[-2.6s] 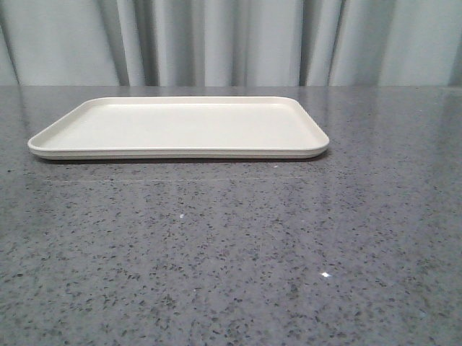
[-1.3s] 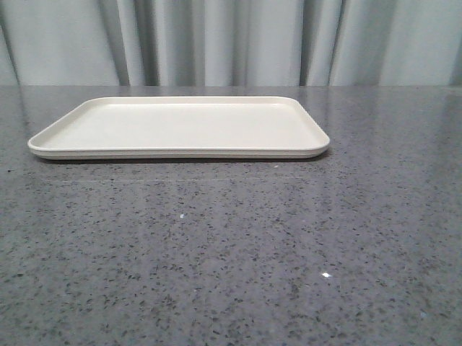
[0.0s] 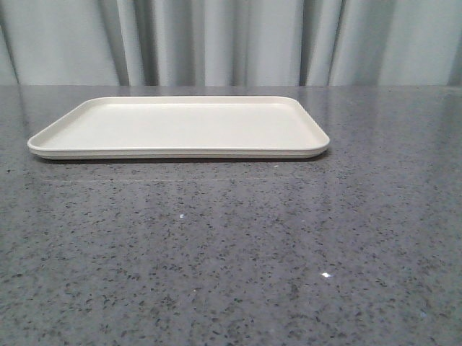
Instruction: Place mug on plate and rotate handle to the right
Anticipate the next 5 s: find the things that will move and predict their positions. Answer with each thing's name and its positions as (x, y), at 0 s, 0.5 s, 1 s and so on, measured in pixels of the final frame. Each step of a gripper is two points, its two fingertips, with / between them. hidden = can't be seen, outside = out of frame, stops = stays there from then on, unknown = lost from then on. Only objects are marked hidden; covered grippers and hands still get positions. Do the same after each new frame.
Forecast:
white smiley mug with black handle: hidden hidden hidden hidden hidden (99, 37) (167, 61) (189, 80) (196, 98) (201, 99) (201, 99)
left gripper: outside outside outside outside outside (40, 15)/(46, 13) (122, 47)/(128, 45) (148, 68)/(154, 66) (155, 83)/(162, 81) (131, 84)/(191, 79) outside

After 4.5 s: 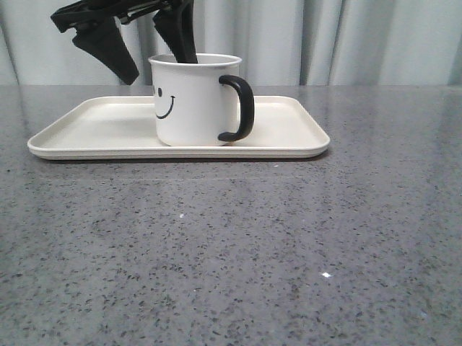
white smiley mug with black handle: (201, 99) (201, 99) (201, 99) (201, 99) (201, 99) (201, 95) (201, 70) (201, 61) (200, 74) (197, 82) (195, 86)
right gripper: outside outside outside outside outside (207, 59)/(250, 64) (211, 38)/(231, 41) (208, 33)/(215, 34) (198, 50)/(204, 50) (194, 59)/(200, 59) (190, 64)/(197, 63)

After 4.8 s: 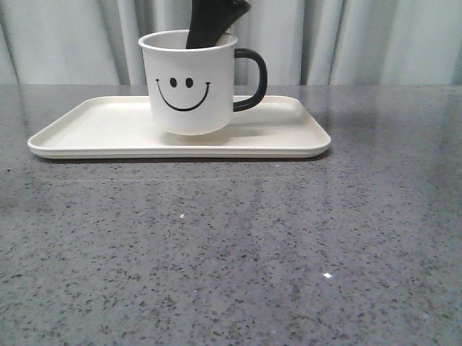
white smiley mug with black handle: (196, 82) (194, 93) (192, 97) (186, 99) stops
right gripper: (192, 60)/(199, 59) (188, 71)/(194, 70) (186, 74)/(195, 73) (183, 75)/(202, 72) outside outside outside outside outside outside outside

